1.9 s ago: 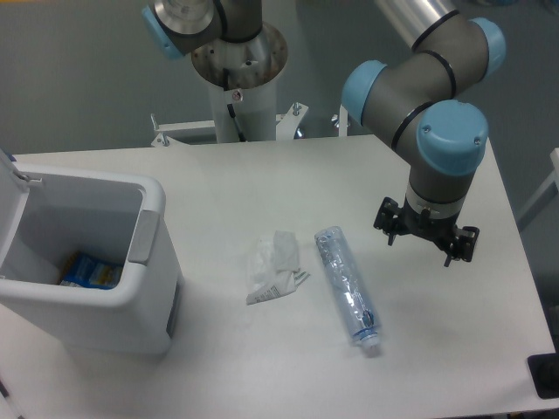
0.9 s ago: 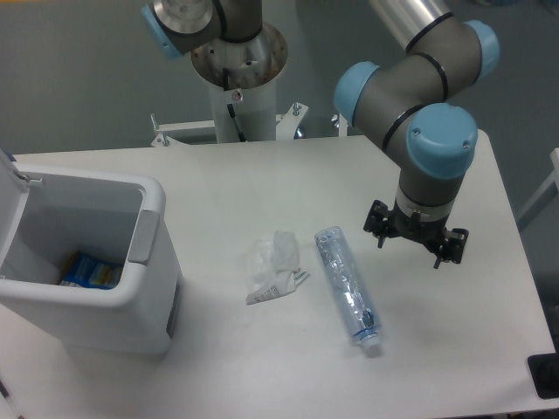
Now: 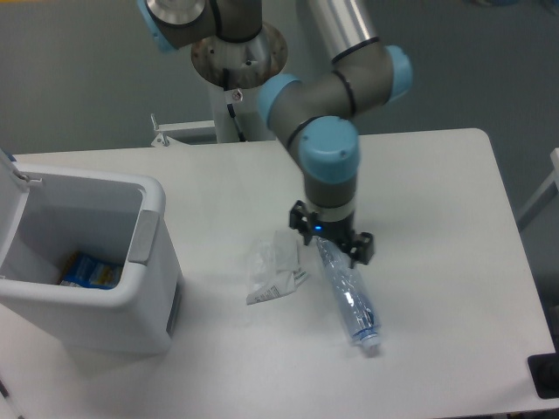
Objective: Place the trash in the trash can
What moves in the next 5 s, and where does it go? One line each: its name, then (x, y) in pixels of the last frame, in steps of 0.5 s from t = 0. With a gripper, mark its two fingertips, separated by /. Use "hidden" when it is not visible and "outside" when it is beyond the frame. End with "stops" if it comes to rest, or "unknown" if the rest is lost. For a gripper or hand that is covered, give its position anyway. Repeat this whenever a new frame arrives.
crumpled white plastic wrapper: (274, 269) (274, 269) (274, 269) (270, 270) (268, 271) (266, 273) (265, 278) (270, 292) (244, 286) (191, 261) (137, 237)
gripper: (352, 264)/(310, 243) (308, 256)/(271, 231) (297, 255)/(266, 233) (283, 251)/(283, 251) (286, 253)/(286, 253) (288, 252)/(288, 252) (288, 257)/(288, 257) (297, 271)/(297, 271) (295, 266)/(295, 266) (252, 237)/(252, 237) (186, 213)/(186, 213)

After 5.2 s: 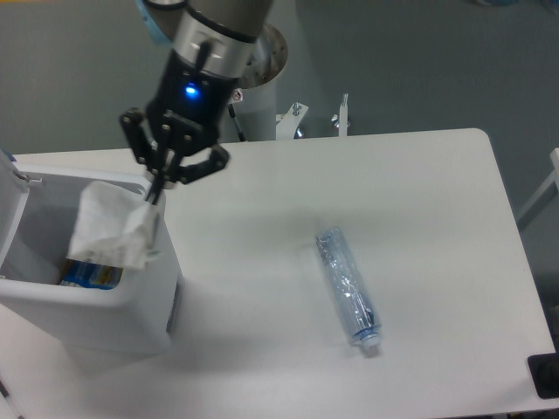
crumpled white plastic wrapper: (114, 226) (66, 216) (104, 254) (118, 265) stops
gripper: (153, 197)/(153, 197) (99, 189)/(99, 189) (113, 200)/(74, 178) (160, 222)/(114, 199) (288, 252)/(239, 237) (351, 273)/(298, 262) (387, 289)/(335, 287) (390, 313)/(340, 317) (393, 318)/(344, 326) (384, 315)/(337, 323) (379, 311)/(338, 318)

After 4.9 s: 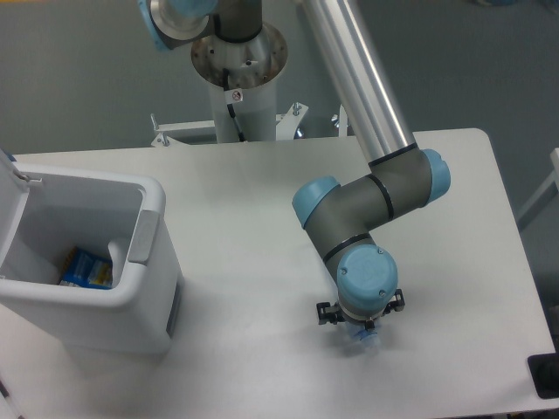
clear plastic water bottle: (348, 287) (348, 289) (350, 289) (343, 288) (325, 286) (297, 278) (260, 256) (217, 226) (145, 202) (64, 227) (46, 238)
gripper: (382, 310)/(337, 318) (372, 311)/(345, 317) (371, 313)/(350, 318) (373, 311)/(349, 316) (359, 312)/(332, 316) (323, 304)/(290, 303) (290, 272)/(253, 264) (238, 237)/(197, 219) (164, 216)/(124, 190) (72, 253)/(37, 226) (54, 261)/(24, 234)

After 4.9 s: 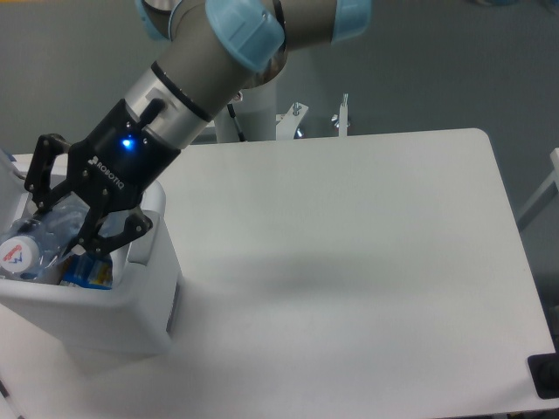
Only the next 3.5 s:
clear plastic water bottle: (46, 237) (47, 239) (74, 257) (95, 271) stops
gripper: (56, 260)/(26, 233) (59, 266)/(23, 231) (65, 263)/(12, 210) (136, 266)/(71, 212) (314, 278)/(241, 244) (423, 300)/(357, 288) (462, 279)/(402, 269) (451, 271)/(399, 246)

